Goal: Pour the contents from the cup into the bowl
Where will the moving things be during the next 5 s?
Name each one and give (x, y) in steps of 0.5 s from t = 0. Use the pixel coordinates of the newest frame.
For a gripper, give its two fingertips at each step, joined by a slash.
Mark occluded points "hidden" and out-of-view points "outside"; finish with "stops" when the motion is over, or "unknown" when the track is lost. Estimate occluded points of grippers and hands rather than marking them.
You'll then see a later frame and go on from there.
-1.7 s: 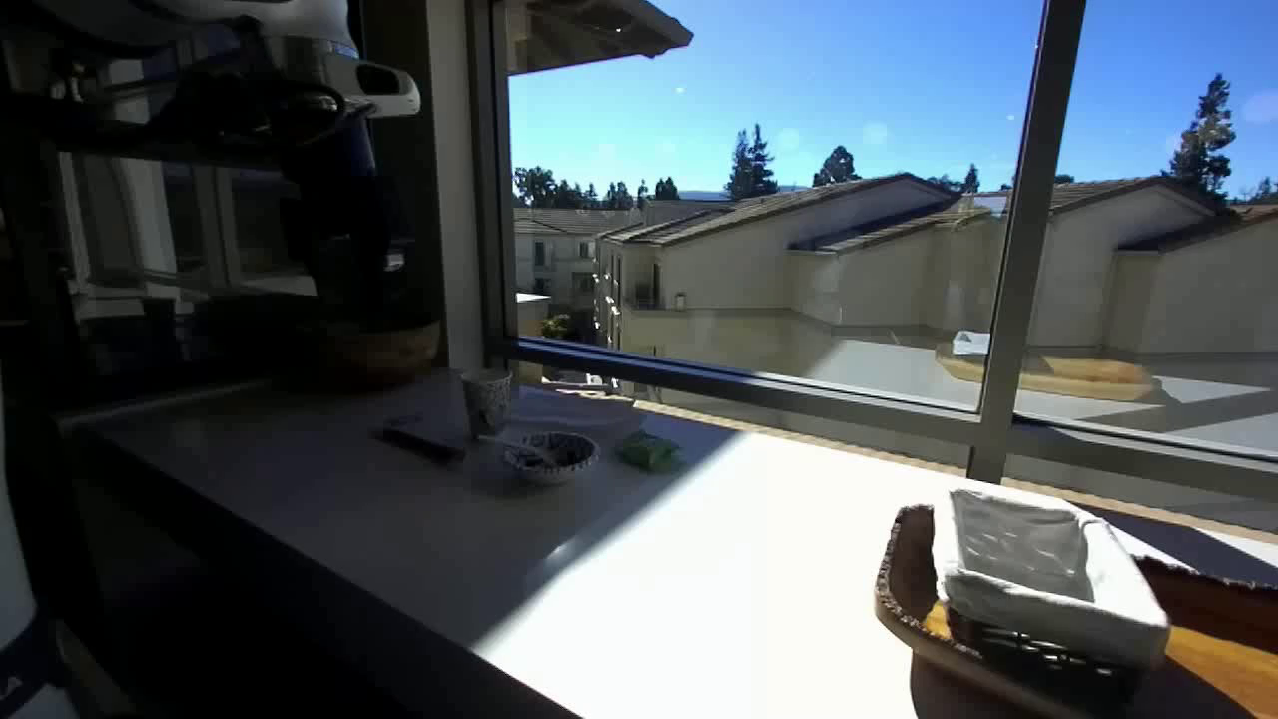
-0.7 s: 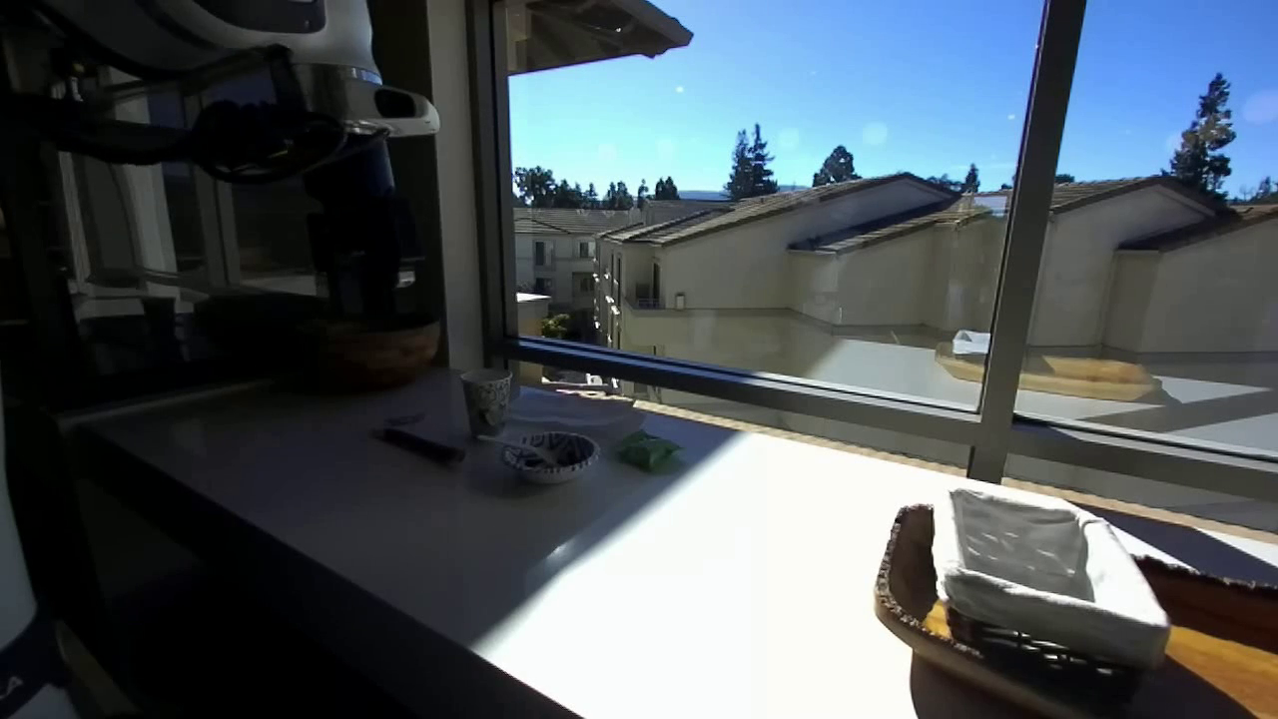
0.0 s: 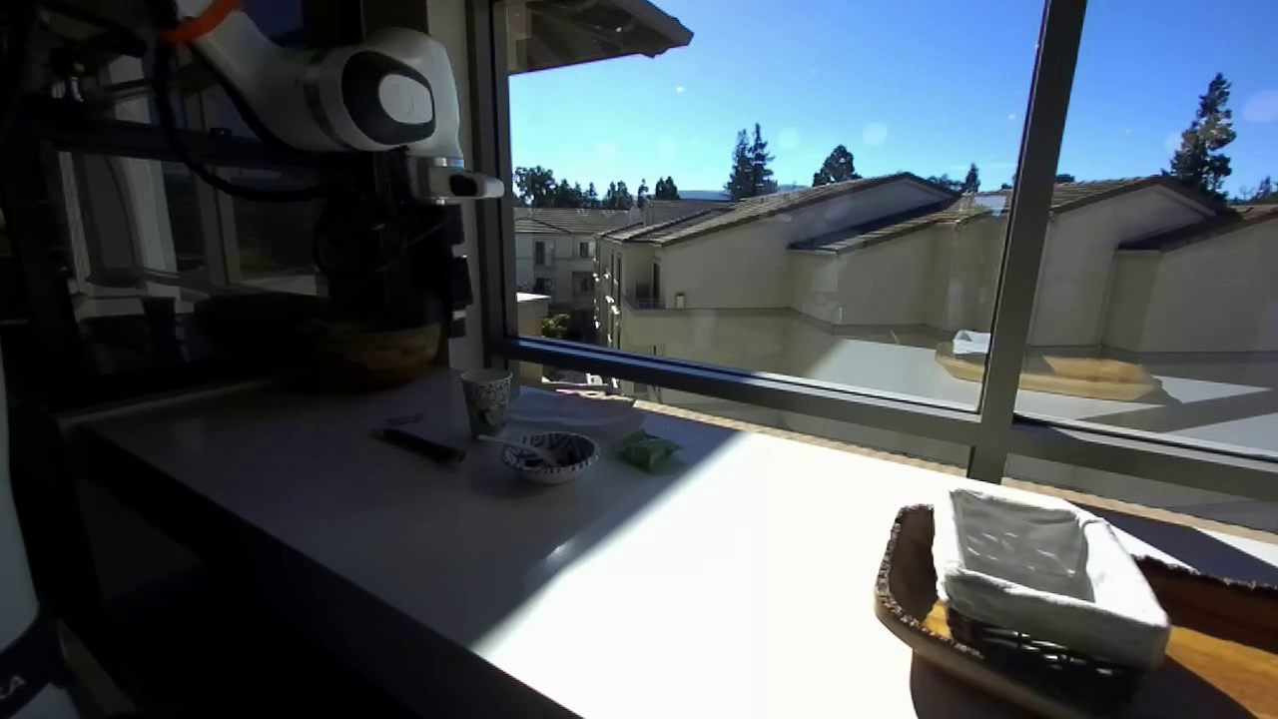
patterned paper cup: (485, 401) (485, 401) (485, 401) (485, 401) (485, 401) (485, 401) (485, 401) (487, 401) (490, 401) (494, 400) (499, 373)
gripper: (459, 336)/(434, 324) (472, 337)/(450, 321) (476, 336)/(454, 320) (479, 337)/(457, 320) (501, 354)/(478, 336) (496, 364)/(476, 346) (498, 371)/(481, 353) (493, 375)/(482, 364) (486, 375)/(482, 371) (489, 371)/(489, 370) (516, 339)/(515, 339)

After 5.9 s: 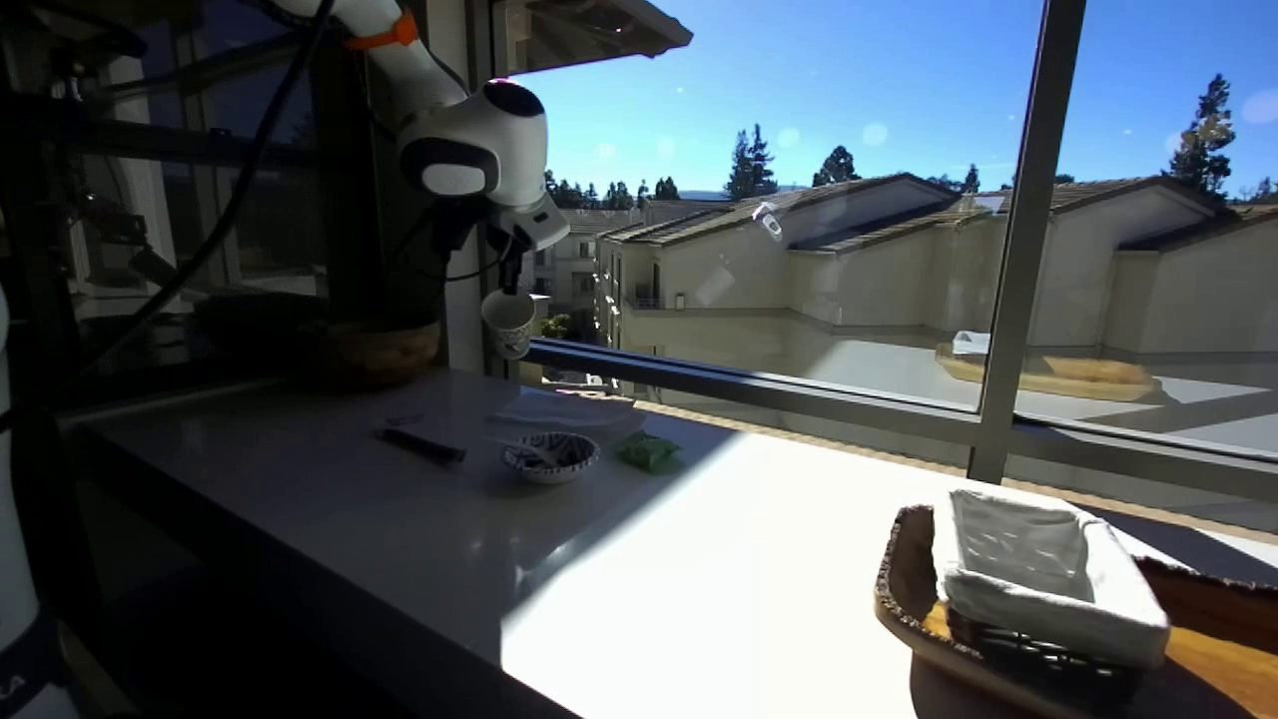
patterned paper cup: (509, 324) (512, 328) (515, 332) (522, 325) (507, 310) (511, 320) (513, 325) (523, 339) (532, 350) (533, 356) (538, 363)
gripper: (511, 293)/(511, 291) (516, 300)/(517, 298) (516, 299)/(516, 297) (522, 293)/(522, 291) (505, 286)/(505, 284) (511, 298)/(511, 296) (509, 292)/(510, 290) (533, 324)/(533, 322) (535, 325)/(536, 323) (538, 345)/(539, 343) (547, 342)/(547, 340)

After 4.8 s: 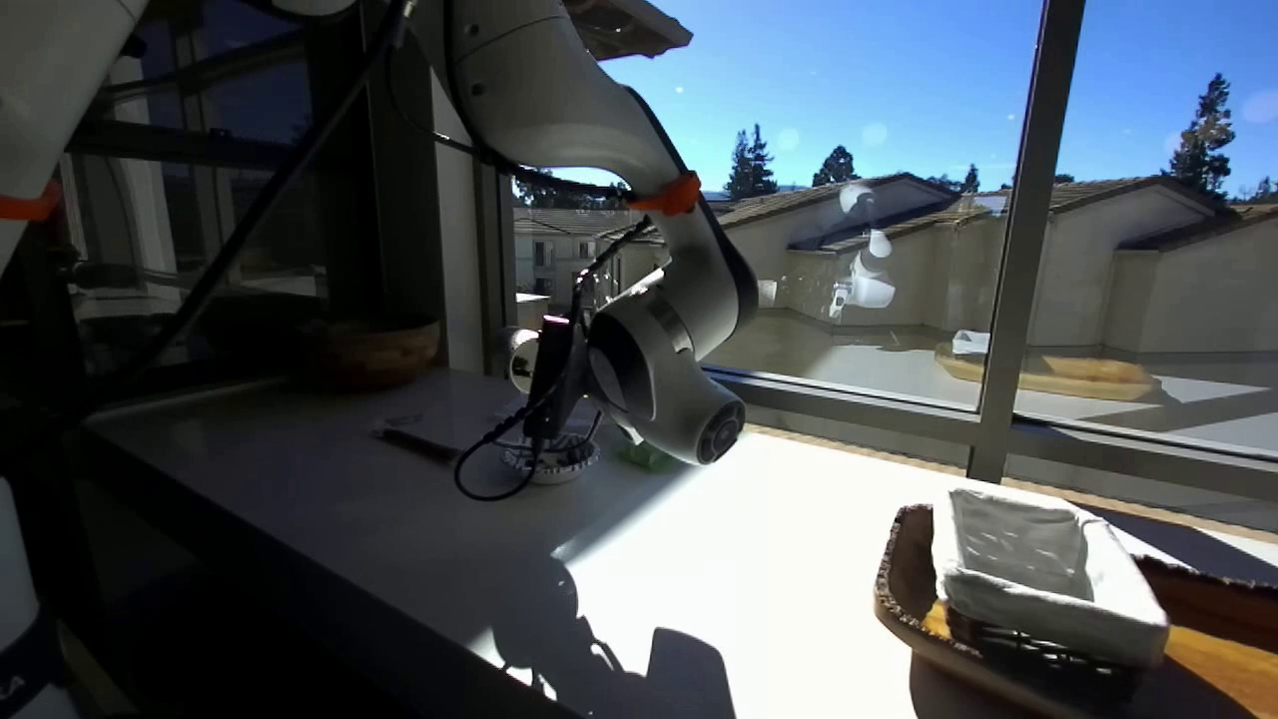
patterned paper cup: (533, 359) (543, 370) (540, 379) (532, 377) (535, 364) (536, 352) (536, 340) (519, 328) (485, 326) (478, 348) (481, 375)
gripper: (539, 340)/(539, 338) (552, 351)/(553, 349) (545, 362)/(546, 360) (546, 366)/(546, 364) (551, 349)/(552, 347) (556, 335)/(556, 333) (555, 336)/(556, 334) (538, 306)/(538, 304) (491, 300)/(491, 298) (478, 323)/(478, 322) (482, 339)/(480, 338)

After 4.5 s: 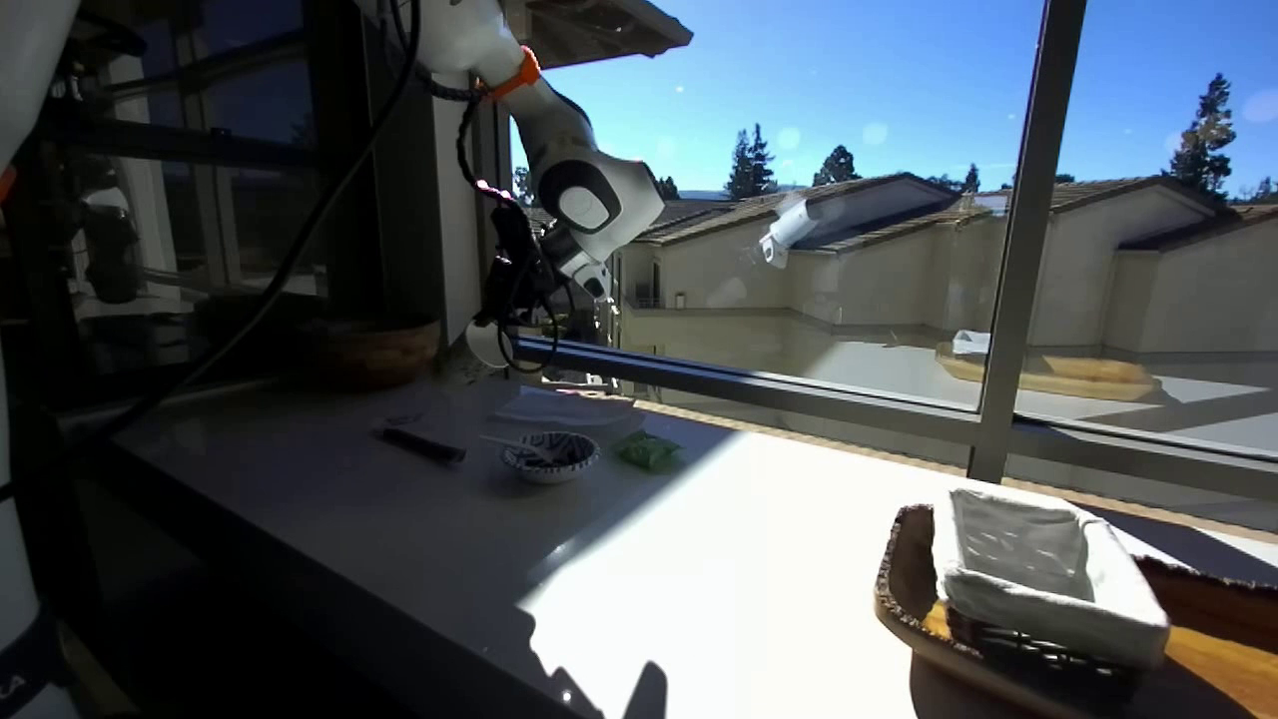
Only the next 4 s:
patterned paper cup: (477, 350) (481, 375) (481, 373) (486, 376) (491, 379) (506, 393) (515, 398) stops
gripper: (478, 325)/(478, 324) (482, 339)/(481, 338) (482, 338)/(481, 337) (477, 341)/(476, 340) (483, 344)/(481, 343) (496, 363)/(495, 363) (501, 371)/(500, 371) (506, 374)/(503, 373) (515, 341)/(487, 337)

